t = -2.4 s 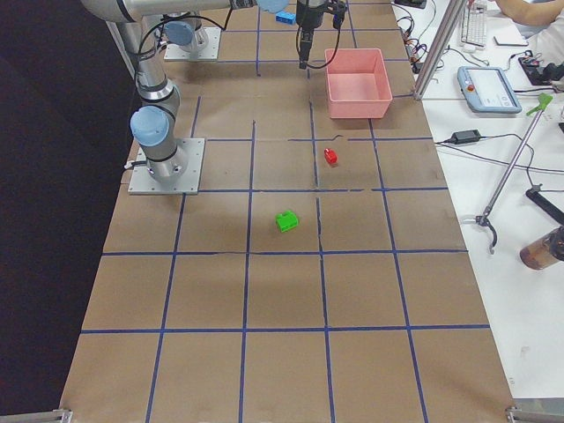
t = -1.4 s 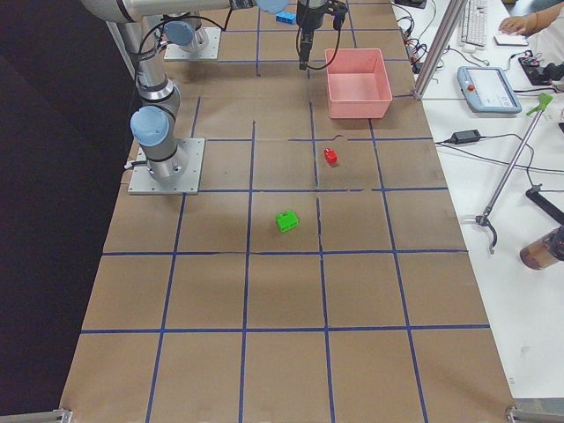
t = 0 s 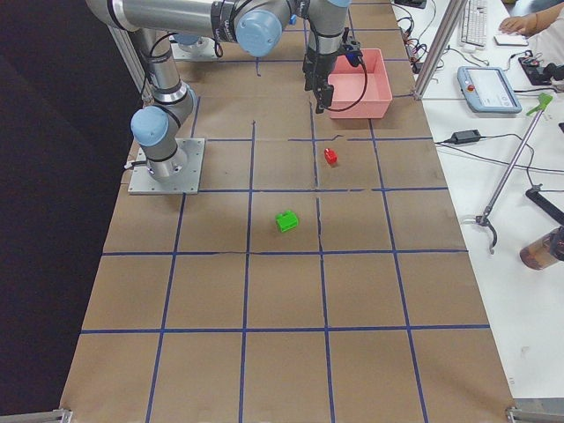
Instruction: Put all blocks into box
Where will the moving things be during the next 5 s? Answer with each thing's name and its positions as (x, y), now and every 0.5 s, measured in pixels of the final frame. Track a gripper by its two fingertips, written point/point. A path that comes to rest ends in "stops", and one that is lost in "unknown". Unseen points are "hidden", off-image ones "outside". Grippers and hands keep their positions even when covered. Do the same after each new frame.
green block: (286, 221) (286, 221) (286, 221) (286, 221) (286, 221) (286, 221) (286, 221) (287, 221) (287, 222) (290, 221) (305, 215)
blue block: hidden (285, 18) (285, 18) (285, 18) (285, 18) (285, 18) (285, 18) (288, 16) (292, 12) (300, 10) (319, 13)
robot's left gripper: outside/(291, 9) (287, 2)/(288, 15) (288, 1)/(290, 14) outside/(291, 12) (294, 2)/(288, 10) (294, 10)/(287, 17) (291, 17)/(284, 22) (289, 20)/(284, 24) (290, 19)/(287, 21) (298, 14)/(297, 15) (316, 14)/(315, 15)
robot's right gripper: (308, 92)/(319, 113) (299, 121)/(315, 144) (283, 159)/(299, 183) (278, 183)/(289, 206) (281, 201)/(292, 222) (283, 209)/(294, 230) (281, 210)/(294, 231) (280, 211)/(293, 231) (279, 212)/(291, 232) (282, 217)/(290, 230) (293, 215)/(303, 228)

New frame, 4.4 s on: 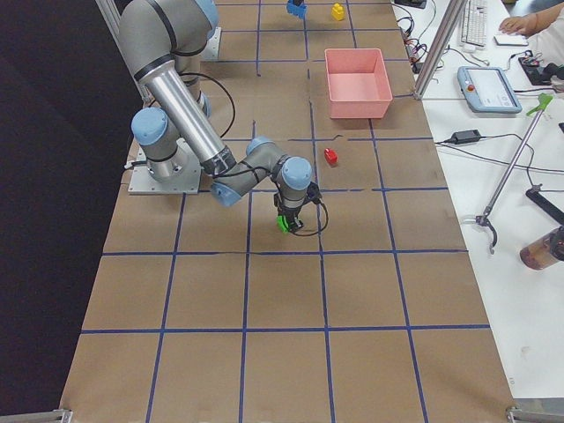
green block: (287, 222) (302, 216) (315, 200) (324, 163) (334, 125) (339, 96) (342, 72) (348, 74) (355, 80) (359, 85) (355, 92)
blue block: (296, 10) (315, 13) (332, 22) (345, 46) (357, 70) (362, 79) stops
robot's left gripper: (296, 15)/(296, 15) (312, 13)/(311, 14) (334, 23)/(334, 24) (355, 42)/(356, 43) (355, 50)/(360, 54) (356, 37)/(358, 44) (356, 20)/(348, 26) (356, 11)/(343, 16) (346, 4)/(335, 8) (345, 9)/(333, 13) (340, 17)/(331, 20)
robot's right gripper: (281, 217)/(290, 230) (289, 217)/(298, 230) (310, 201)/(320, 214) (327, 167)/(335, 182) (333, 123)/(337, 138) (333, 90)/(334, 103) (336, 70)/(337, 81) (357, 57)/(358, 67) (360, 69)/(361, 79) (357, 71)/(358, 84) (358, 60)/(360, 76)

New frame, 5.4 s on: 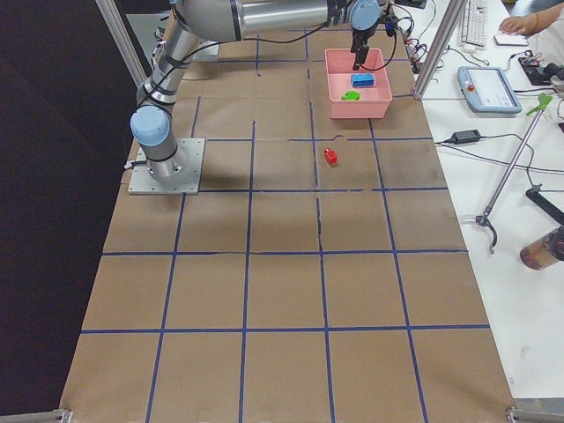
yellow block: hidden hidden hidden (348, 25) hidden hidden hidden (337, 85) stops
robot's left gripper: (337, 16)/(333, 18) (338, 14)/(334, 16) (342, 20)/(340, 23) (347, 31)/(349, 35) (348, 53)/(352, 56) (347, 80)/(352, 83) (340, 65)/(349, 74) (330, 33)/(337, 43) (315, 3)/(319, 13) outside outside
robot's right gripper: (353, 54)/(354, 70) (341, 69)/(344, 86) (341, 91)/(344, 110) (341, 111)/(343, 130) (335, 129)/(341, 147) (334, 134)/(339, 152) (335, 141)/(332, 159) (343, 150)/(329, 162) (341, 154)/(325, 164) (333, 155)/(319, 164) (333, 153)/(322, 160)

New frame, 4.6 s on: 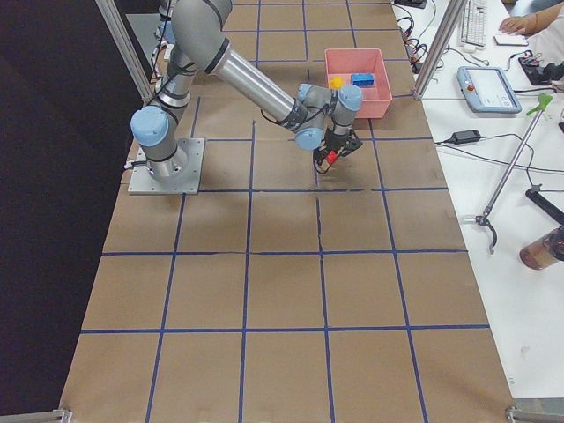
red block: (330, 156) (338, 147) (346, 137) (354, 128) (356, 116) (358, 104) (360, 91) (366, 90) (372, 91) stops
robot's right gripper: (333, 155)/(319, 164) (332, 154)/(323, 159) (337, 150)/(331, 155) (355, 120)/(348, 125) (358, 77)/(353, 83) (360, 66)/(358, 73) (361, 70)/(361, 82) (361, 59)/(360, 77) (344, 61)/(345, 78) (316, 66)/(317, 83) (301, 57)/(301, 75)

